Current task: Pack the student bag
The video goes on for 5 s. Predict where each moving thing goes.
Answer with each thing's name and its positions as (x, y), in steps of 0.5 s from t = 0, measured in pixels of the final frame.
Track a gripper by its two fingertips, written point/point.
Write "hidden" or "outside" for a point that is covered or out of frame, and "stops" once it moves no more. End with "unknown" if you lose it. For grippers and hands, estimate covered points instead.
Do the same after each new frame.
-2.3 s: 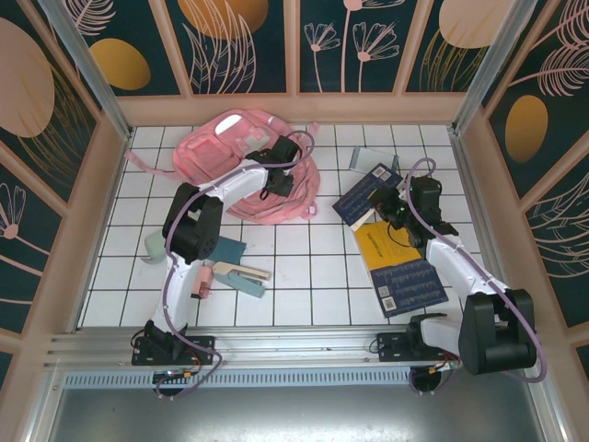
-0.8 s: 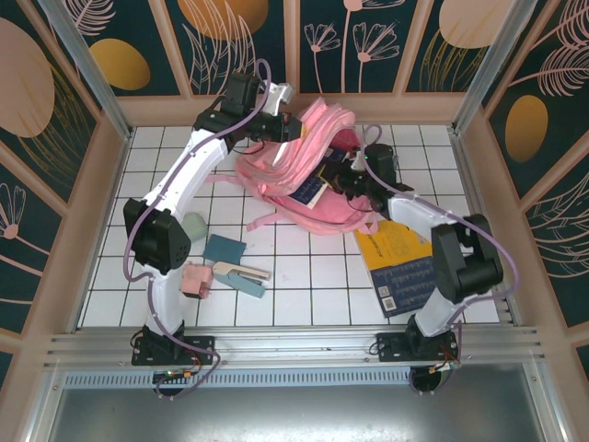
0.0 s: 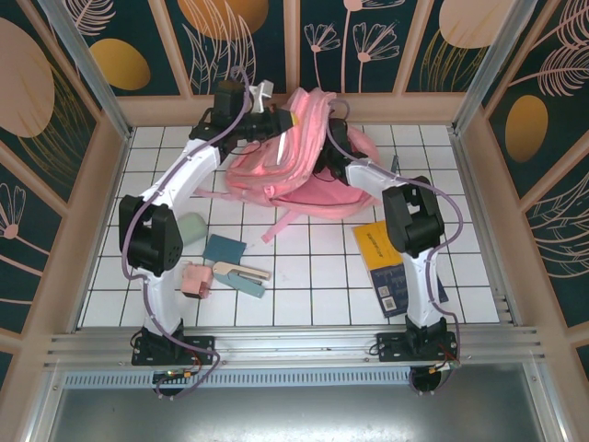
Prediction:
pink backpack: (300, 161) (274, 155) (276, 163) (275, 164) (275, 165) (270, 167) (268, 168) (268, 168) (268, 168) (267, 168) (263, 167)
yellow book: (395, 241) (395, 241) (395, 241) (381, 232) (366, 222) (352, 216) (344, 217) (341, 218) (341, 218) (341, 218) (349, 219)
navy blue book: (409, 286) (409, 286) (409, 286) (405, 274) (402, 262) (400, 257) stops
robot's left gripper: (293, 120)/(293, 120) (272, 119)/(272, 119) (283, 137)/(283, 137) (285, 141)/(285, 141) (285, 143)/(286, 143) (288, 151)/(288, 151) (288, 153)/(288, 153) (288, 153)/(288, 153) (288, 153)/(288, 153) (288, 154)/(288, 153) (279, 154)/(288, 149)
robot's right gripper: (292, 139)/(303, 155) (339, 137)/(355, 151) (396, 201)/(415, 222) (413, 240)/(426, 265) (388, 214)/(402, 233) (364, 195)/(375, 211) (353, 207)/(358, 217) (346, 207)/(351, 215) (343, 203)/(349, 210) (343, 215)/(344, 215) (357, 210)/(357, 211)

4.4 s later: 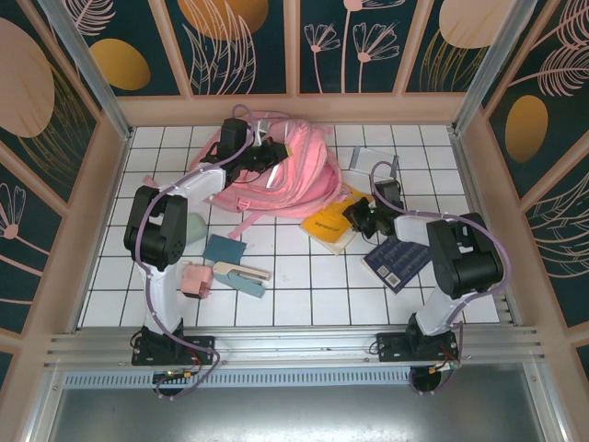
yellow book: (340, 218) (348, 219) (353, 218) (355, 214) (354, 208) (352, 193) (350, 178) (352, 170) (353, 167) (377, 174) (384, 186)
robot's left gripper: (288, 153)/(288, 153) (281, 155)/(288, 151) (299, 178)/(311, 171) (318, 203)/(328, 194) (332, 213)/(334, 207) (333, 204)/(334, 202) (328, 178)/(328, 176) (328, 171)/(328, 169) (327, 171)/(328, 169) (307, 158)/(321, 155) (287, 171)/(307, 176)
robot's right gripper: (344, 215)/(345, 217) (351, 211)/(351, 211) (360, 210)/(360, 211) (358, 204)/(358, 205) (359, 199)/(360, 200) (364, 197)/(366, 201) (362, 187)/(372, 206) (357, 170)/(356, 189) (362, 172)/(361, 179) (381, 182)/(382, 184) (397, 198)/(399, 201)

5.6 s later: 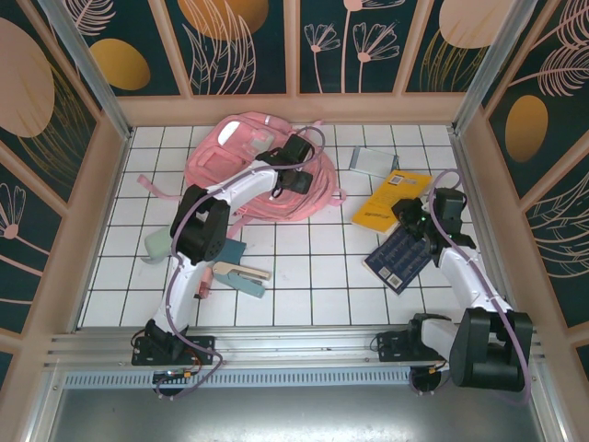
pink backpack: (260, 167) (261, 166) (261, 166) (282, 166) (298, 169) (301, 168) (297, 165) (292, 161) (290, 163) stops
yellow book: (392, 201) (389, 201) (387, 201) (361, 189) (339, 173) hidden hidden hidden hidden hidden hidden
robot's left gripper: (282, 177)/(301, 184) (297, 181)/(297, 181) (291, 164)/(292, 164) (295, 134)/(295, 134) (302, 131)/(302, 131) (303, 128)/(303, 128) (290, 121)/(291, 121) (291, 119)/(291, 119) (305, 144)/(319, 142) (367, 212)/(383, 215) (367, 239)/(383, 242)
robot's right gripper: (394, 206)/(396, 209) (393, 207)/(394, 210) (388, 205)/(390, 208) (365, 194)/(366, 196) (345, 178)/(346, 181) (310, 155)/(312, 158) (295, 151)/(307, 165) (340, 153)/(355, 168) (411, 225)/(429, 250) (410, 248)/(421, 273) (403, 241)/(413, 266)

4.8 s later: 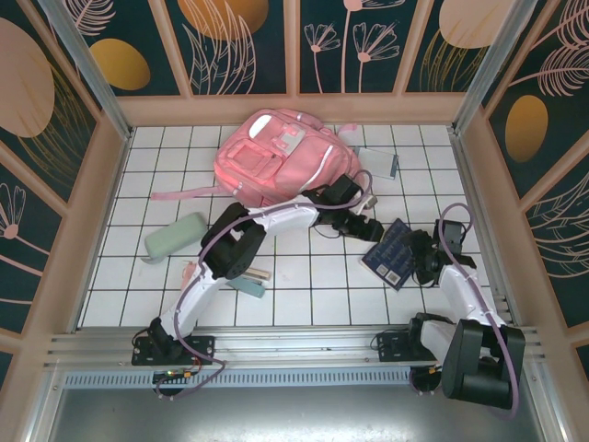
navy blue book: (398, 254) (395, 251) (396, 250) (396, 249) (391, 243) (388, 225) (385, 207) (387, 197) (395, 197) (405, 205) (405, 216)
robot's left gripper: (363, 235)/(380, 238) (371, 242)/(383, 243) (381, 242)/(388, 242) (388, 235)/(389, 235) (375, 229)/(375, 229) (373, 191)/(373, 191) (370, 193)/(370, 193) (366, 190)/(366, 190) (326, 160)/(344, 162) (308, 168)/(331, 177) (310, 172)/(332, 183)
robot's right gripper: (407, 241)/(417, 267) (403, 241)/(412, 266) (402, 242)/(412, 266) (402, 242)/(412, 265) (398, 229)/(409, 255) (396, 210)/(401, 234) (393, 198)/(390, 216) (384, 200)/(383, 204) (401, 197)/(401, 199) (402, 209)/(403, 211) (402, 219)/(403, 221)

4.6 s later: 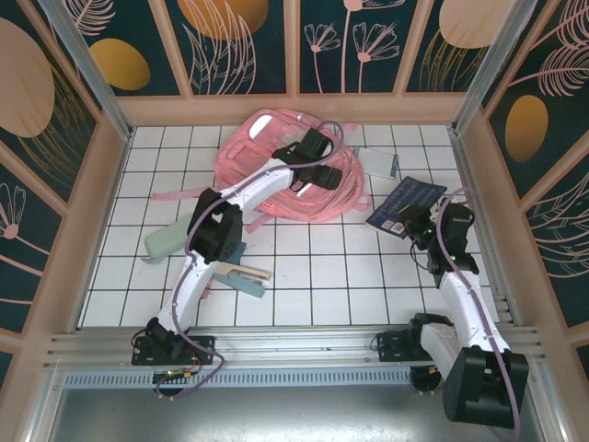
pink backpack: (289, 165) (289, 165) (288, 165) (287, 165) (289, 166) (294, 167) (296, 167) (292, 167) (285, 167) (272, 166) (265, 166)
navy blue book: (407, 207) (404, 218) (402, 216) (383, 202) (341, 173) (306, 158) hidden hidden hidden hidden hidden
robot's left gripper: (309, 169)/(332, 178) (310, 172)/(332, 184) (322, 180)/(322, 180) (311, 148)/(312, 148) (298, 133)/(299, 133) (300, 126)/(300, 126) (294, 126)/(295, 126) (288, 124)/(289, 123) (287, 128)/(288, 128) (279, 149)/(285, 149) (277, 152)/(296, 149)
robot's right gripper: (403, 211)/(404, 213) (401, 220)/(402, 222) (400, 219)/(401, 221) (380, 206)/(381, 208) (339, 177)/(340, 179) (302, 154)/(303, 156) (281, 148)/(294, 163) (327, 148)/(342, 160) (386, 139)/(401, 154) (392, 131)/(405, 146) (379, 135)/(391, 148)

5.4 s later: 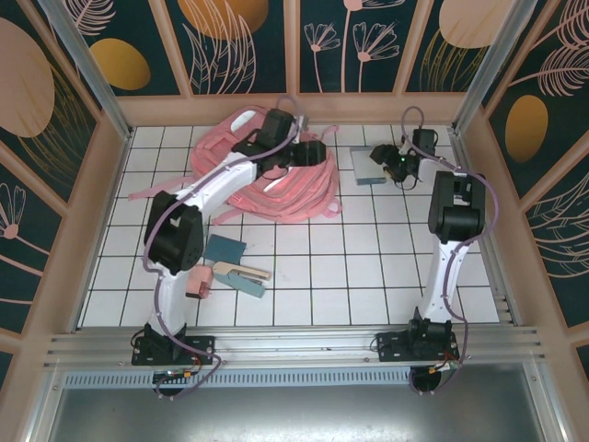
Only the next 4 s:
small grey notebook: (368, 165) (367, 164) (367, 164) (364, 165) (360, 164) (356, 164) (347, 164) (338, 164) (328, 165)
robot's left gripper: (302, 154)/(321, 153) (323, 162)/(341, 160) (324, 165)/(340, 164) (326, 167)/(340, 164) (326, 170)/(339, 166) (325, 170)/(339, 167) (318, 171)/(334, 168) (289, 162)/(306, 156) (292, 178)/(302, 169)
robot's right gripper: (371, 157)/(383, 168) (381, 159)/(394, 171) (379, 142)/(392, 153) (371, 150)/(381, 159) (365, 154)/(373, 164) (355, 154)/(360, 162) (360, 159)/(362, 161) (368, 142)/(369, 143) (343, 160)/(344, 161)

